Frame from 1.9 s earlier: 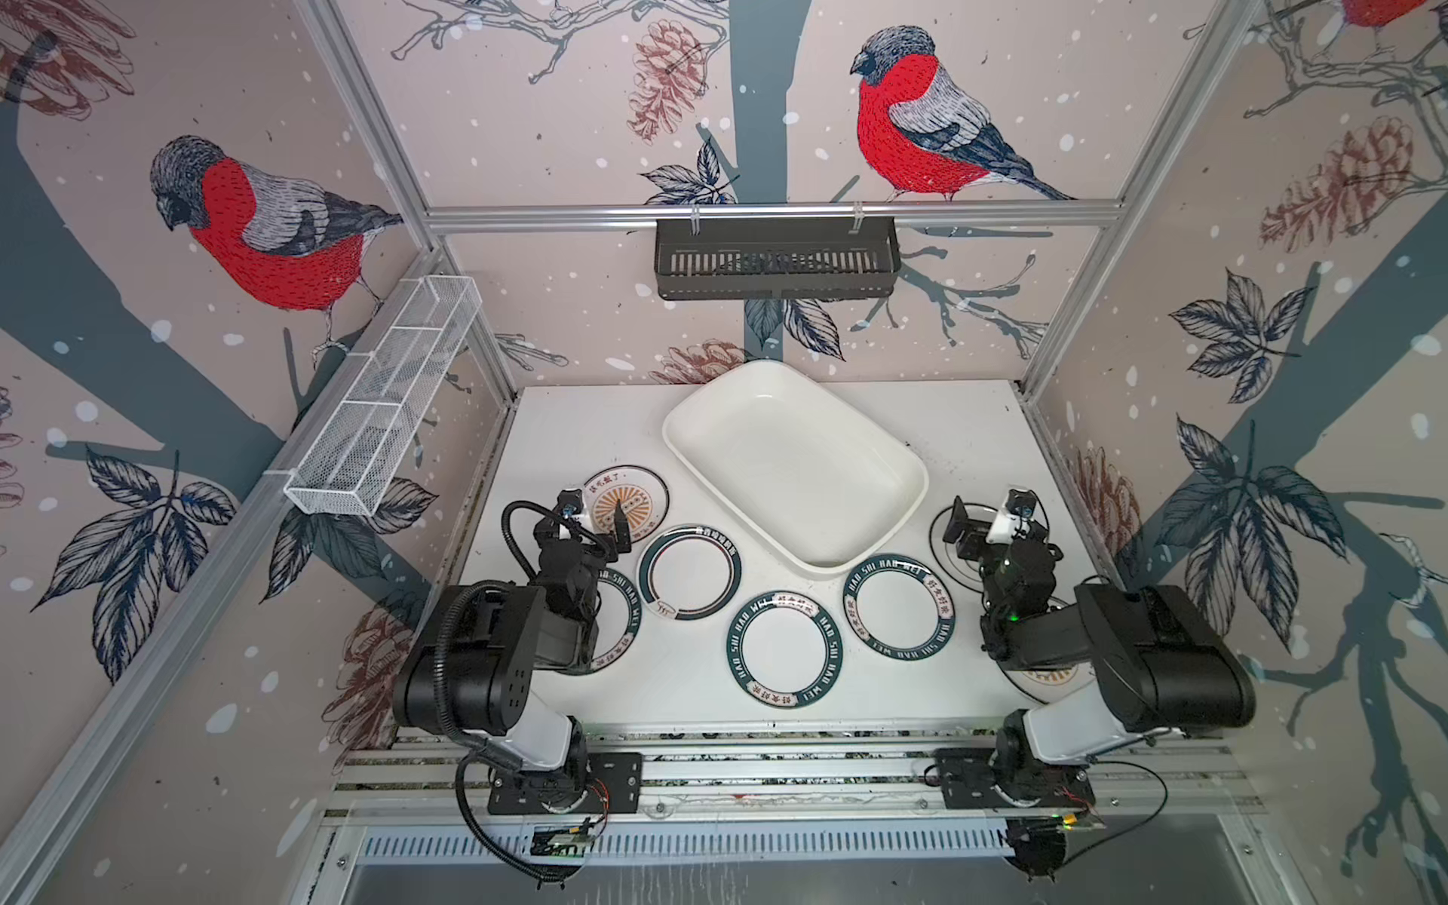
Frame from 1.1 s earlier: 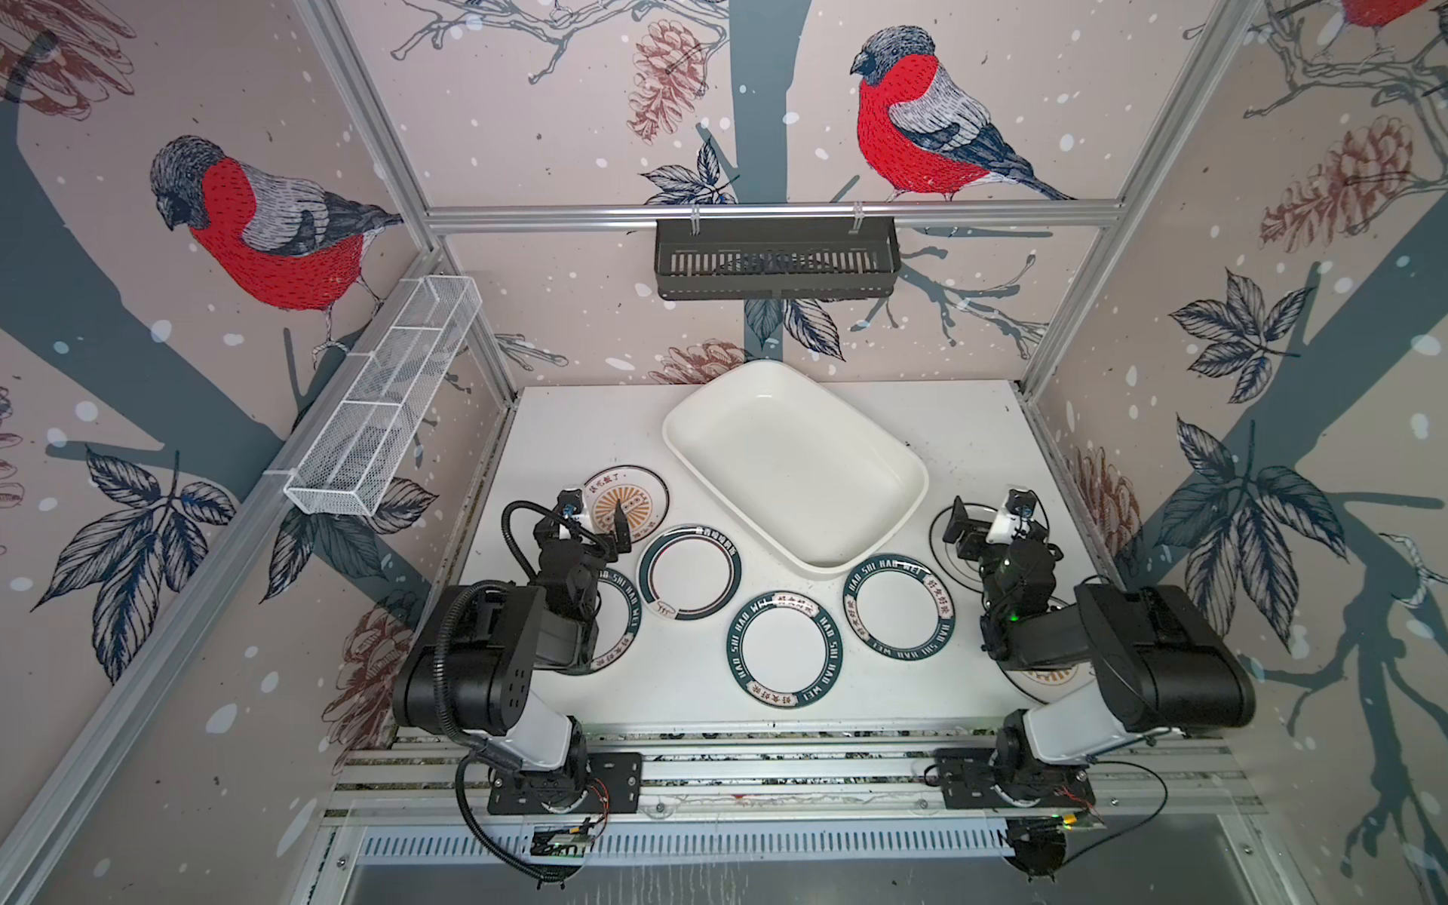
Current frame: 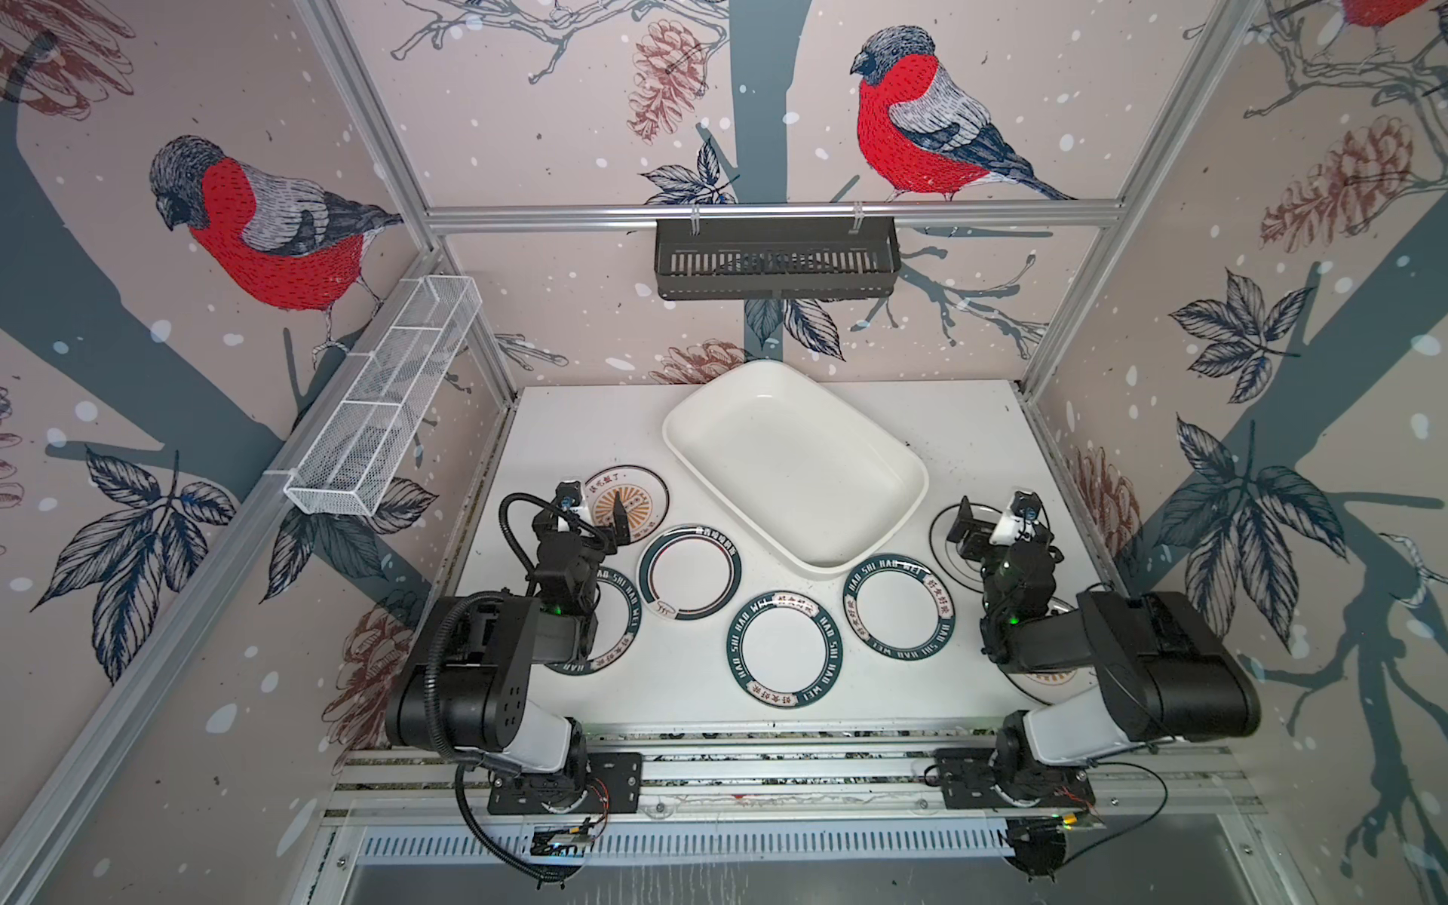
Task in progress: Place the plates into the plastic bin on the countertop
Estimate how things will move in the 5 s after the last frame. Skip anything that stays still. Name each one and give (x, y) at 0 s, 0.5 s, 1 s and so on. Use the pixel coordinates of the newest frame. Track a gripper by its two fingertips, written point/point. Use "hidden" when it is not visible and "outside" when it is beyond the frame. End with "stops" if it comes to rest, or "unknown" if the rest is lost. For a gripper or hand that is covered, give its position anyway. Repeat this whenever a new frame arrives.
white plate with thin black rim: (980, 548) (980, 548) (980, 548) (980, 548) (980, 548) (980, 548) (980, 548) (980, 547) (982, 535) (982, 511) (983, 508)
robot's left gripper: (559, 499)/(615, 495) (564, 468)/(621, 469) (586, 445)/(640, 456) (602, 434)/(653, 449) (629, 437)/(676, 456) (633, 433)/(679, 451) (640, 434)/(686, 454) stops
robot's right gripper: (968, 497)/(1022, 511) (1004, 457)/(1058, 485) (996, 472)/(1041, 506) (999, 498)/(1034, 537) (991, 506)/(1024, 546) (941, 538)/(975, 575) (933, 561)/(964, 601) (937, 551)/(966, 592) (942, 539)/(973, 579) (951, 517)/(981, 554) (986, 529)/(1012, 571)

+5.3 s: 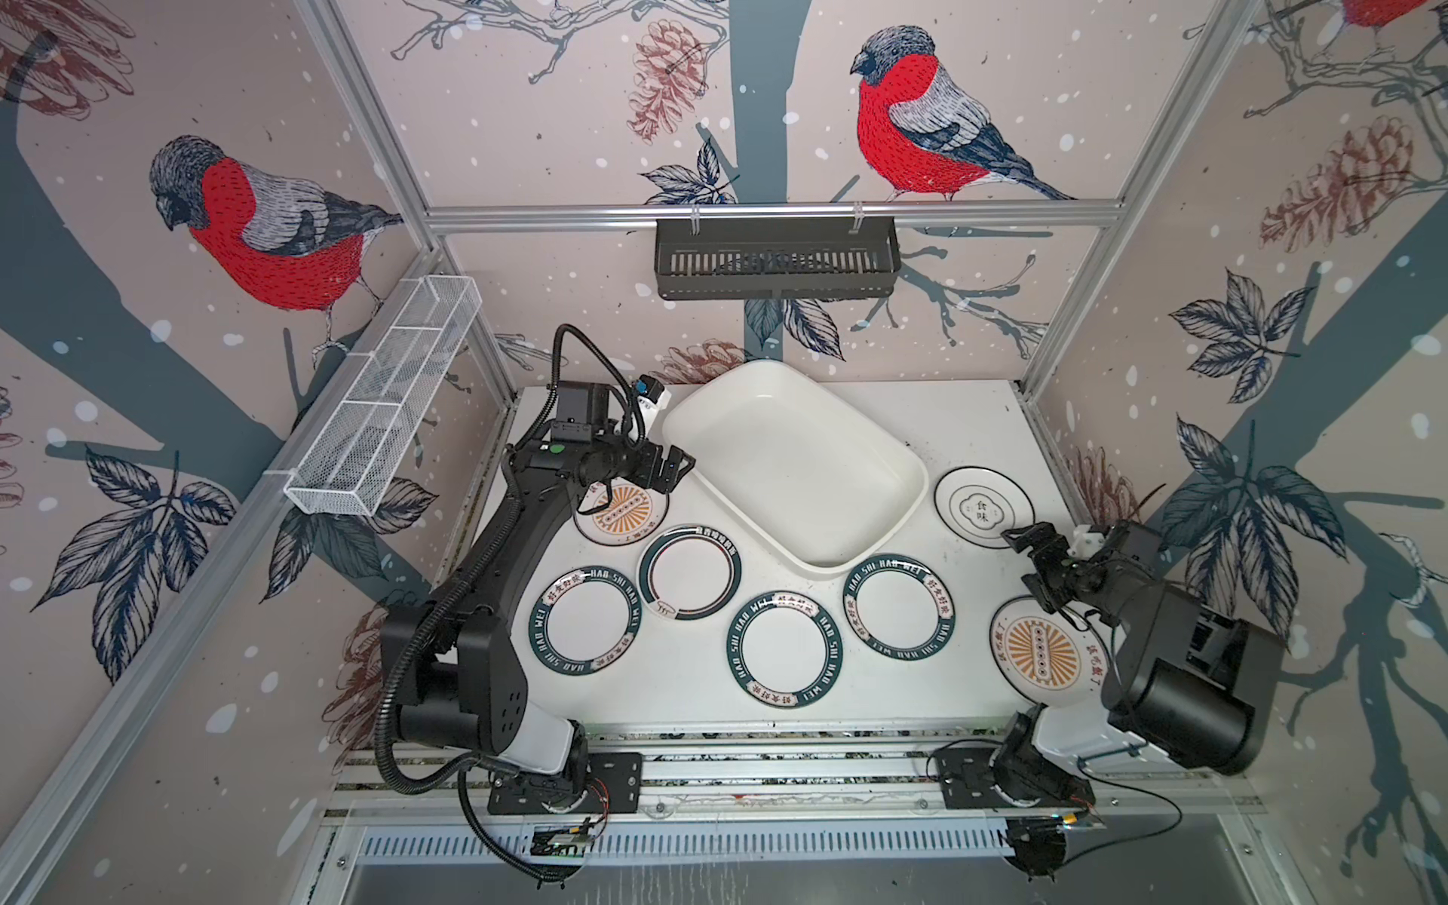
white plate with thin black rim: (984, 507) (984, 507) (984, 507) (983, 505) (982, 503) (994, 492) (993, 448) (955, 409) (822, 398) (773, 417) (750, 428)
robot's right gripper: (1009, 532)/(1025, 572) (1015, 523)/(1025, 556) (1019, 523)/(1023, 543) (1017, 522)/(1019, 533) (1018, 528)/(1018, 531) (1027, 522)/(1027, 523) (1055, 481)/(1055, 482) (996, 419)/(997, 421) (862, 407)/(863, 408) (803, 424)/(803, 425) (784, 428)/(784, 429)

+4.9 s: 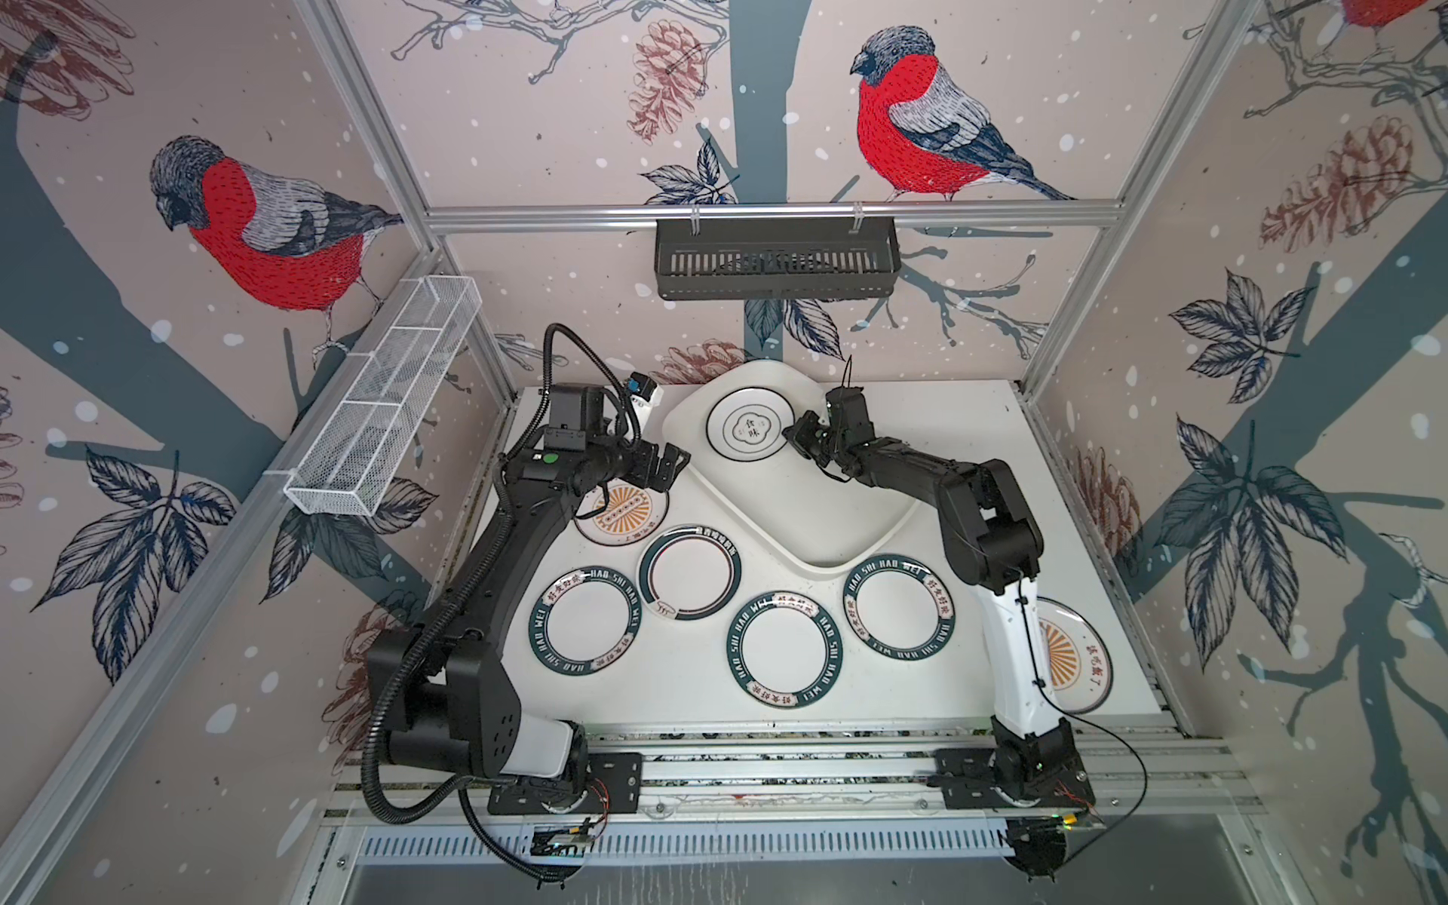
robot's right gripper: (785, 426)/(786, 427) (781, 434)/(783, 435) (780, 433)/(785, 438) (783, 425)/(796, 438) (814, 397)/(830, 409) (924, 493)/(941, 508) (946, 565)/(961, 584) (943, 593)/(957, 613) (938, 601)/(948, 616) (948, 608)/(953, 617) (951, 606)/(956, 615)

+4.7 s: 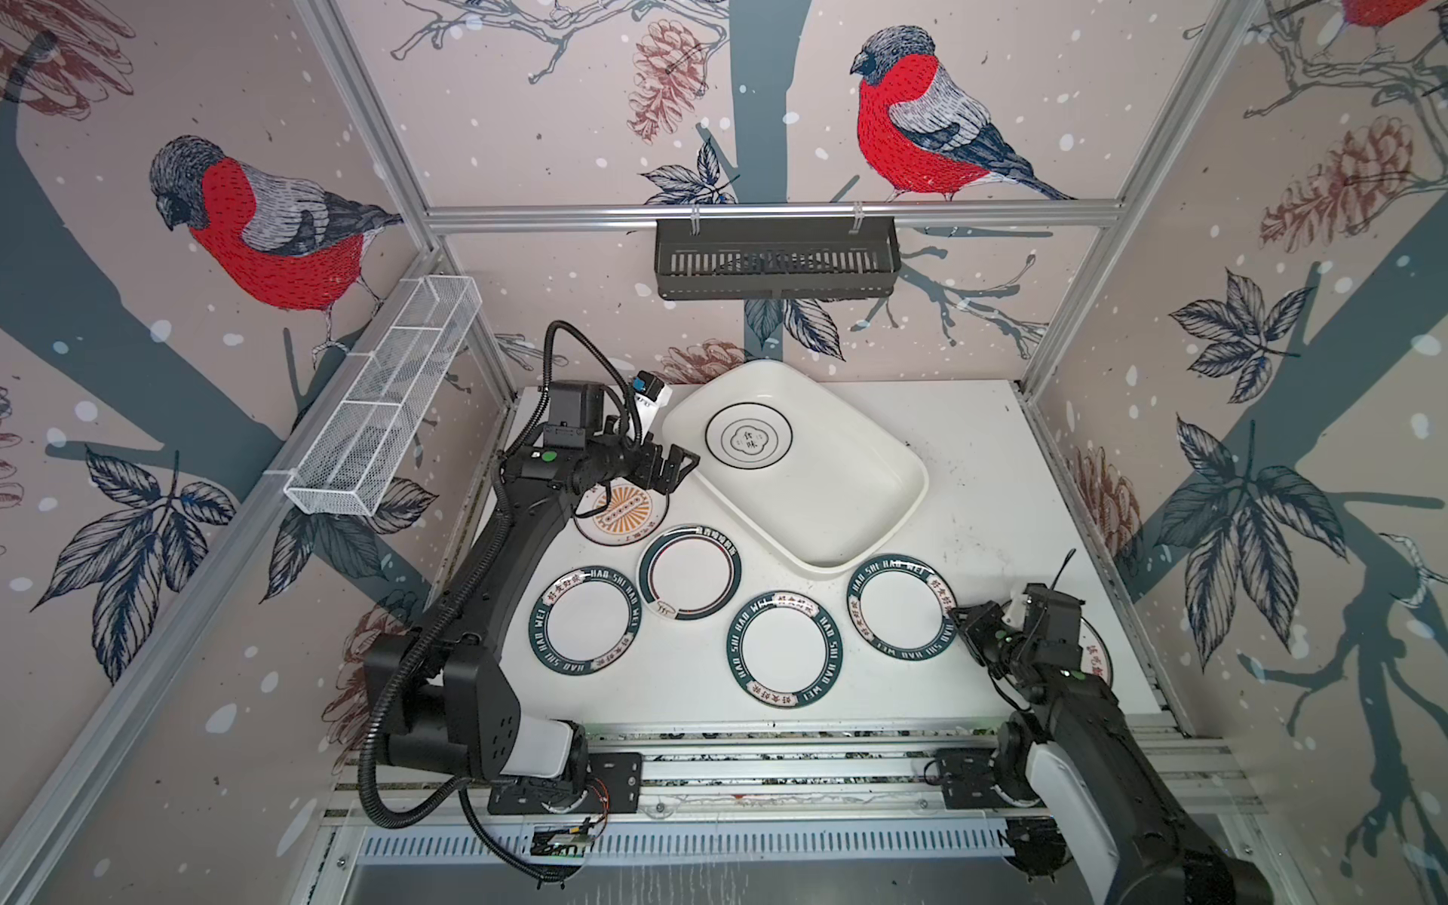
plate with green lettered rim: (903, 606) (903, 606) (910, 594) (916, 588) (925, 578) (939, 566) (973, 549) (998, 529) (989, 499) (894, 454) (810, 432)
robot's right gripper: (951, 607)/(956, 617) (950, 608)/(955, 616) (958, 607)/(959, 610) (962, 609)/(964, 611) (967, 599)/(968, 601) (988, 583)/(989, 584) (1021, 565)/(1022, 566) (1051, 553)/(1052, 555) (1047, 517)/(1048, 518) (946, 456)/(947, 457) (851, 429)/(852, 429)

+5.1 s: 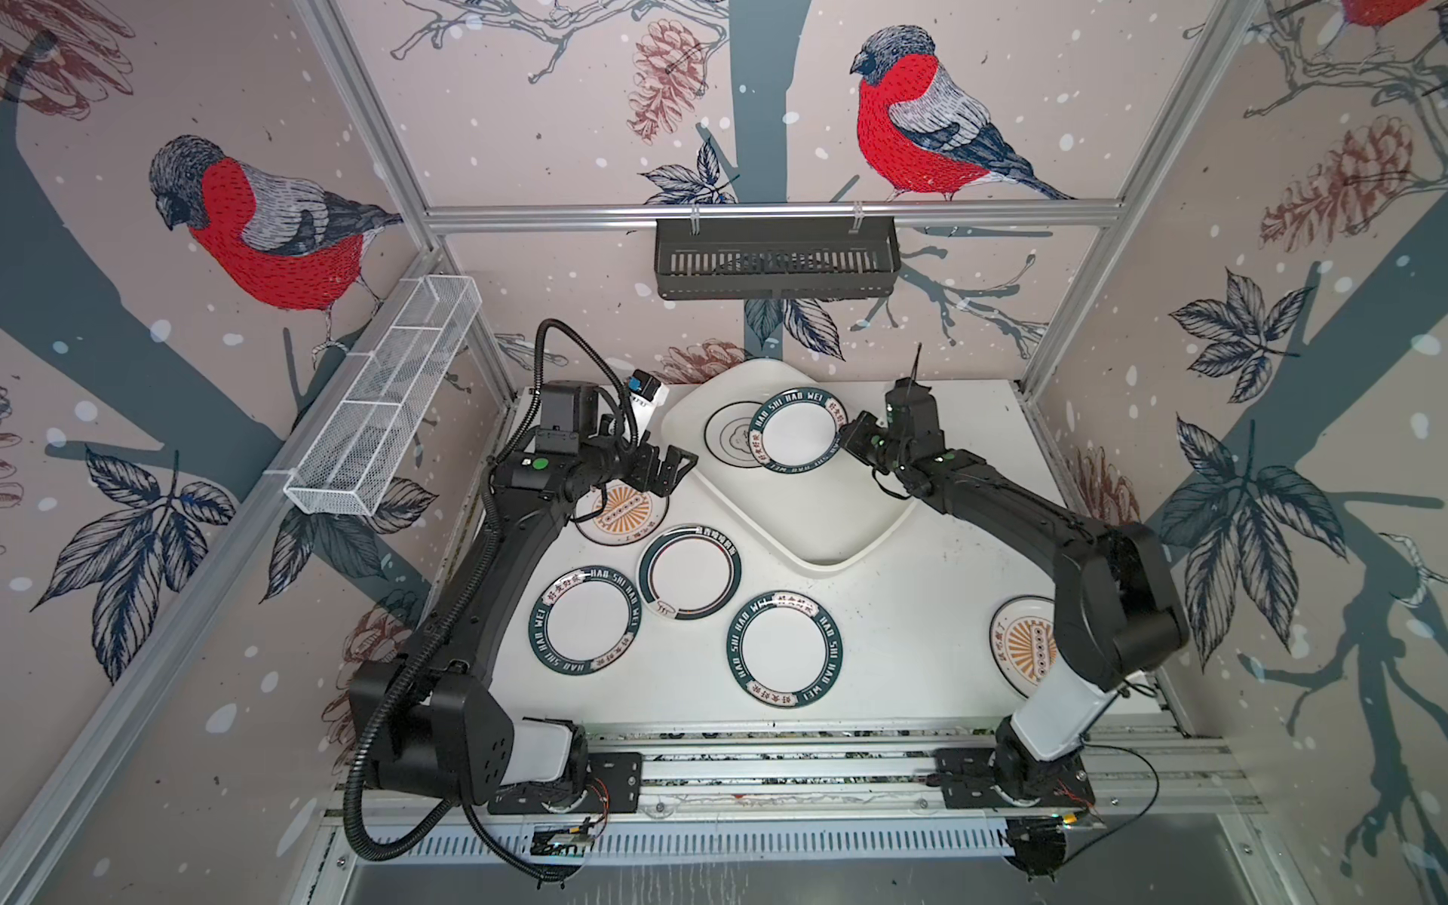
plate with green lettered rim: (799, 430) (770, 428) (753, 430) stops
robot's right gripper: (843, 425)/(844, 426) (809, 420)/(809, 421) (796, 424)/(797, 424) (788, 423)/(789, 424) (785, 425)/(788, 428) (783, 427)/(790, 434) (787, 427)/(794, 433) (786, 426)/(794, 433) (850, 429)/(872, 443) (974, 511)/(1008, 552) (1054, 572)/(1082, 633)

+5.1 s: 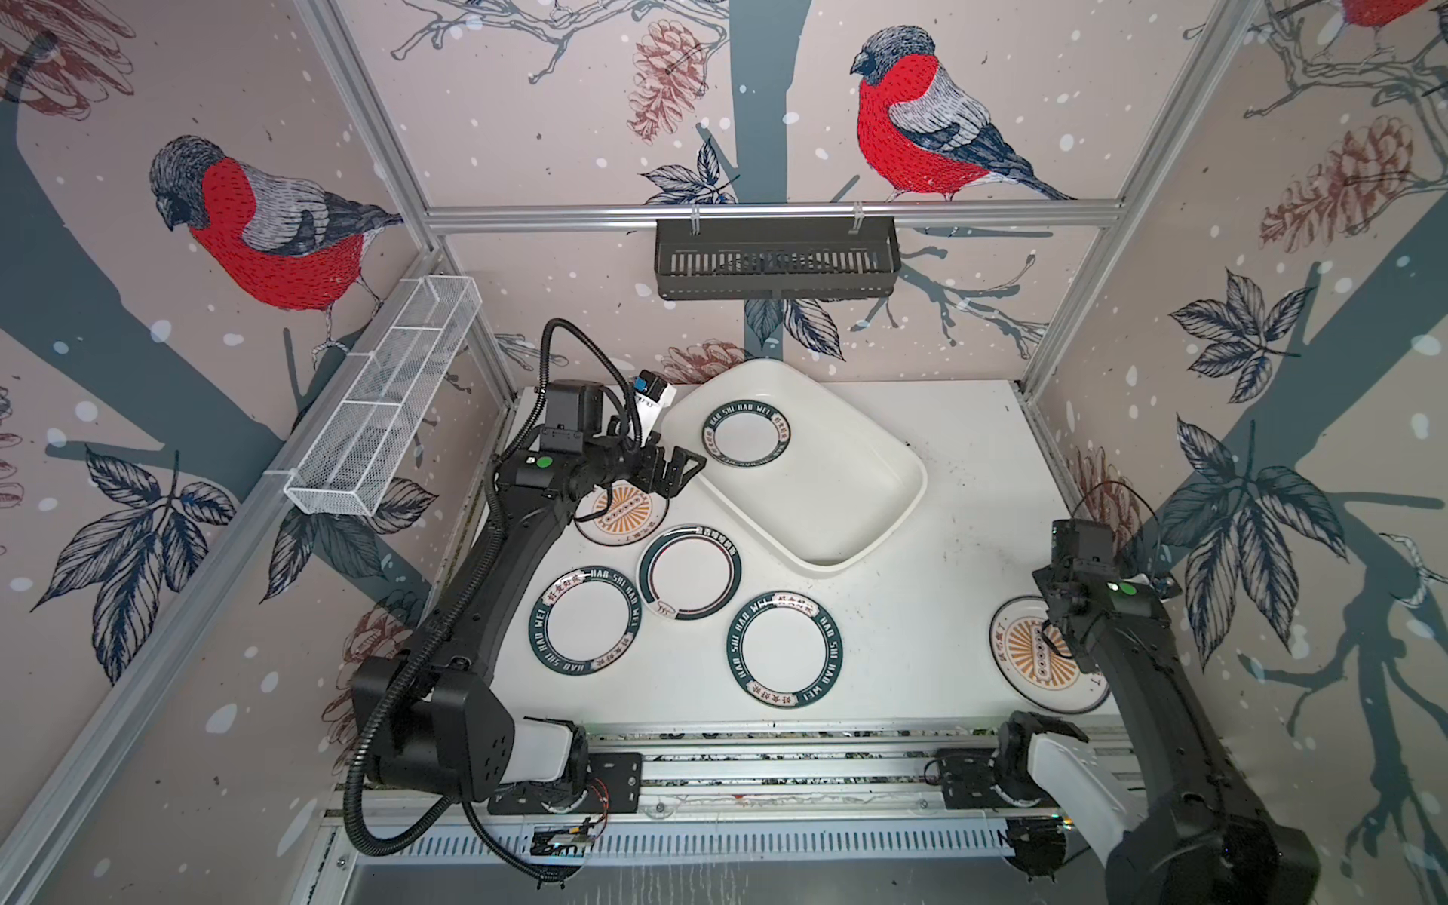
plate with orange sunburst: (1050, 654) (1050, 654) (1050, 654) (1047, 649) (1031, 627) (1015, 604) (1000, 583) (991, 572) (989, 568) (979, 560) (975, 557)
robot's right gripper: (1065, 584)/(1091, 647) (1094, 632)/(1112, 699) (1089, 650)/(1102, 715) (1077, 642)/(1091, 705) (1060, 615)/(1079, 677) (1034, 585)/(1057, 642) (1013, 568)/(1035, 620) (1002, 561)/(1023, 607) (1005, 573)/(1018, 609) (990, 580)/(999, 605) (990, 585)/(995, 602)

